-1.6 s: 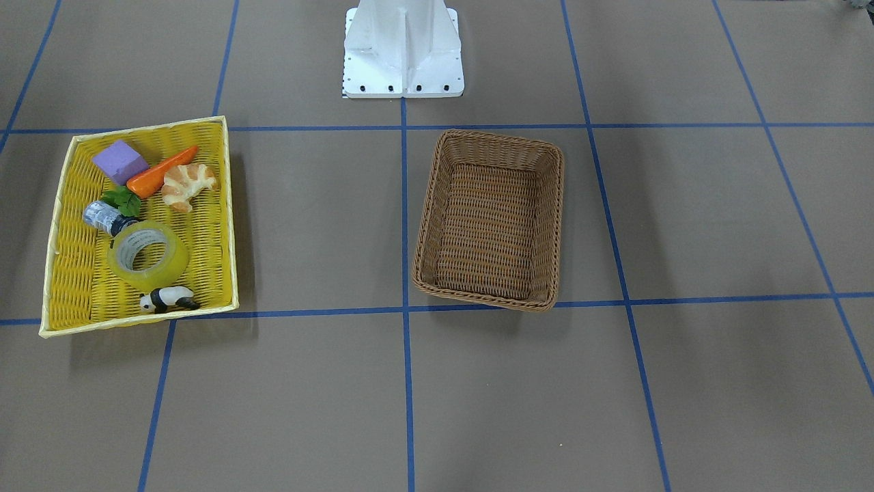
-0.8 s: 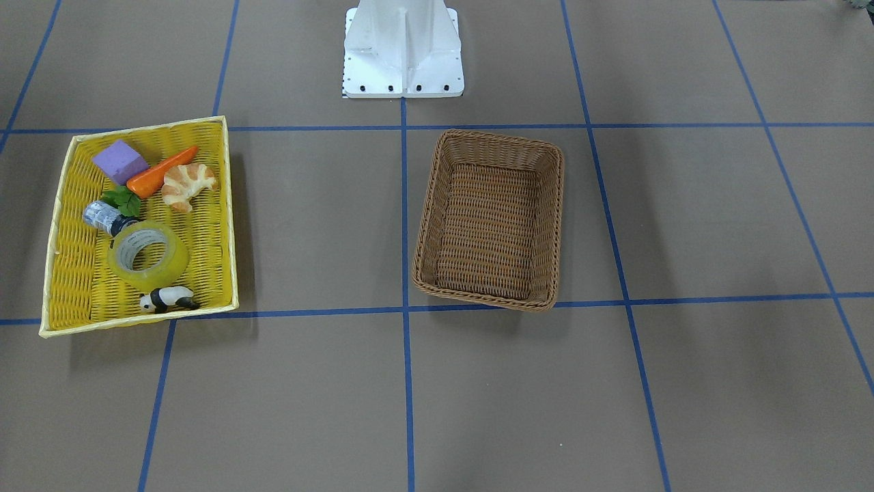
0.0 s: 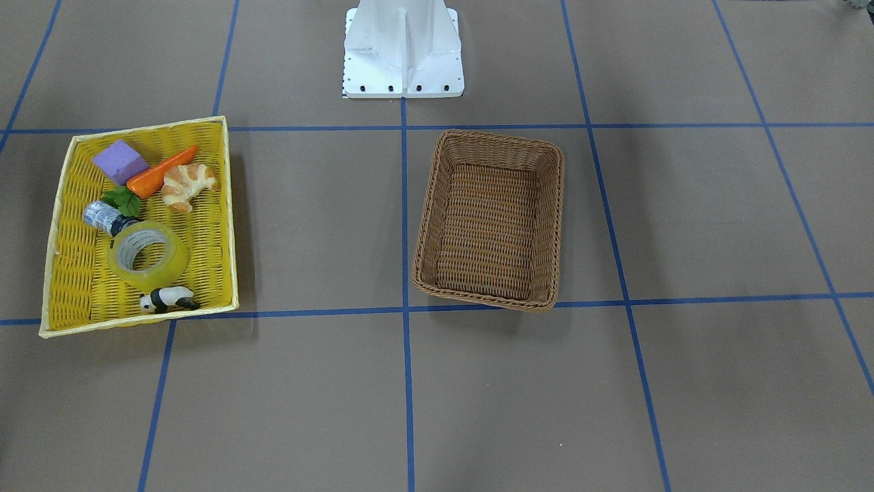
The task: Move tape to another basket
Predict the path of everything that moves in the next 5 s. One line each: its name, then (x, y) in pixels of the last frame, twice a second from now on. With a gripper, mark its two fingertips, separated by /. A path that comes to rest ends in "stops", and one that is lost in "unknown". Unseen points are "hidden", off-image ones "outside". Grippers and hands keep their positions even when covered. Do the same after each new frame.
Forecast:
robot's right gripper: outside (2, 226)/outside (104, 231)/(46, 257) (135, 236)/(84, 260) (144, 242)/(95, 265) (143, 250)/(101, 268) (114, 260)/(114, 260) (75, 262)/(75, 262) (132, 252)/(115, 260) (154, 248)/(119, 266) (142, 254)/(107, 270)

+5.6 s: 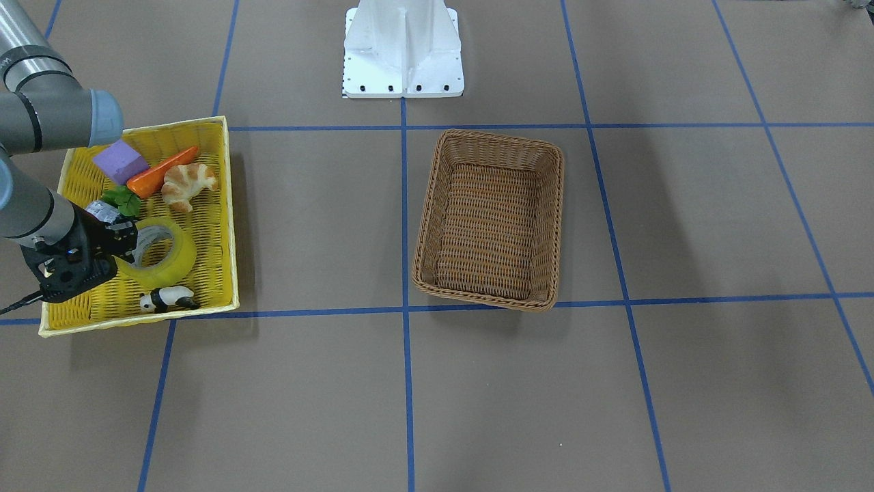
yellow tape roll: (157, 251) (197, 244) (237, 237) (283, 218) (343, 169) (369, 124) (394, 84) (414, 62) (422, 56) (430, 49) (437, 44)
robot's left gripper: outside outside outside outside (845, 235)/(828, 223) (736, 205)/(743, 191) (597, 146)/(595, 125) (519, 82)/(531, 49) (487, 64)/(503, 33) (473, 55)/(486, 25) (449, 43)/(458, 16)
robot's right gripper: (131, 258)/(120, 264) (133, 252)/(122, 258) (176, 249)/(165, 255) (263, 225)/(254, 231) (322, 177)/(316, 184) (356, 129)/(352, 137) (377, 102)/(373, 111) (398, 76)/(395, 86) (418, 56)/(414, 66) stops

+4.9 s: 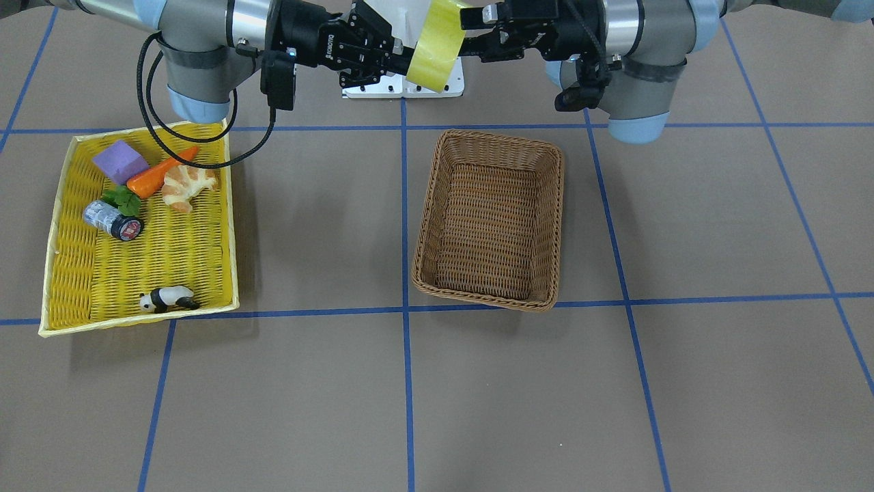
yellow tape roll: (437, 44) (436, 43) (436, 43) (438, 45) (442, 51) (459, 105) (479, 160) (502, 191) (501, 207) (499, 224) (498, 234)
robot's left gripper: (451, 45)/(460, 17) (440, 37)/(448, 11) (431, 27)/(435, 14) (433, 32)/(434, 26) (436, 39)/(437, 33) (439, 103)/(437, 98) (465, 156)/(456, 154) (485, 190)/(475, 190) (477, 226)/(467, 227) (498, 235)/(469, 235) (581, 215)/(533, 210)
robot's right gripper: (422, 59)/(418, 69) (422, 60)/(418, 70) (420, 59)/(417, 69) (421, 38)/(409, 74) (391, 55)/(376, 96) (286, 126)/(261, 163) (147, 196)/(107, 229) (49, 244)/outside (13, 258)/outside (6, 255)/outside outside

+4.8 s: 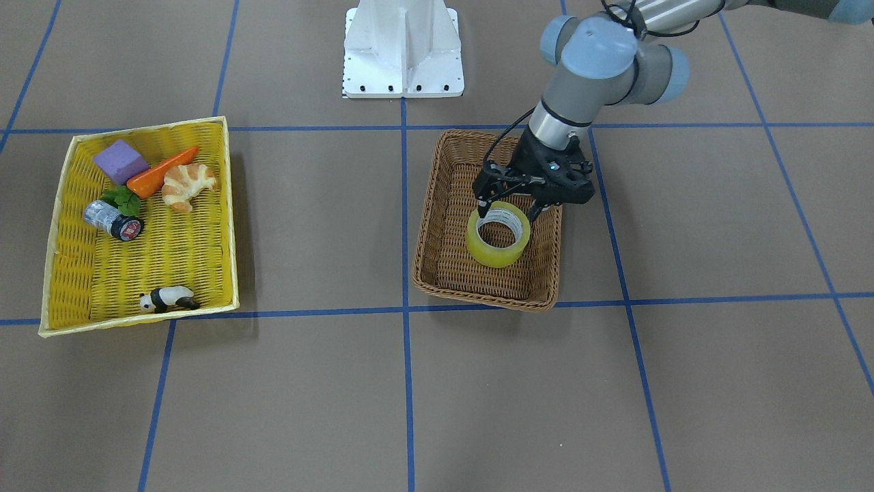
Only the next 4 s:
robot's left gripper: (532, 219)/(485, 215) (701, 207)/(648, 203) outside/(838, 193) outside outside outside outside outside outside

